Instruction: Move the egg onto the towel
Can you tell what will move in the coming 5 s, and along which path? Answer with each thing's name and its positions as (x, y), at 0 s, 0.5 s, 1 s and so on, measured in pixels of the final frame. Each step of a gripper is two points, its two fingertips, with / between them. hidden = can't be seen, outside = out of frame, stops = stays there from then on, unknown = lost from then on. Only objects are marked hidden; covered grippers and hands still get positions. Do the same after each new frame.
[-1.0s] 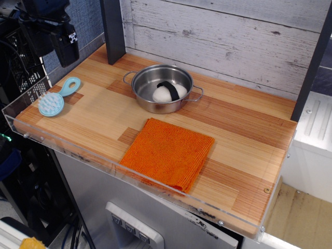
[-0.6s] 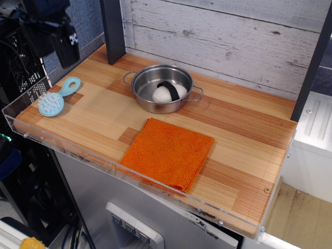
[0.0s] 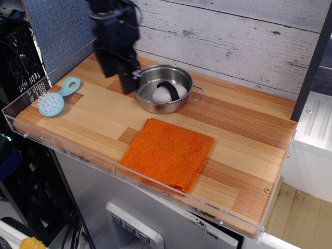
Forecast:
white egg with black band: (170, 93) (172, 91) (183, 80) (183, 79) (181, 77) (178, 73) (175, 59) (156, 62) (148, 108) (155, 119) (146, 146)
steel pot: (163, 89) (164, 87) (172, 80) stops
black robot gripper: (110, 75)/(130, 92) (135, 77)/(156, 94) (149, 70)/(170, 84) (153, 80)/(174, 92) (156, 82)/(177, 93) (161, 82)/(179, 89) (160, 72)/(175, 79) (140, 77)/(155, 84) (132, 126)/(147, 136) (137, 134)/(153, 147) (134, 130)/(161, 155)

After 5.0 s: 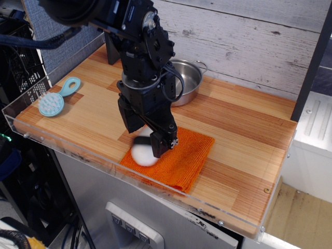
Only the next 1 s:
black robot gripper: (134, 130)/(161, 155) (120, 95)/(149, 114) (87, 40)/(119, 47)

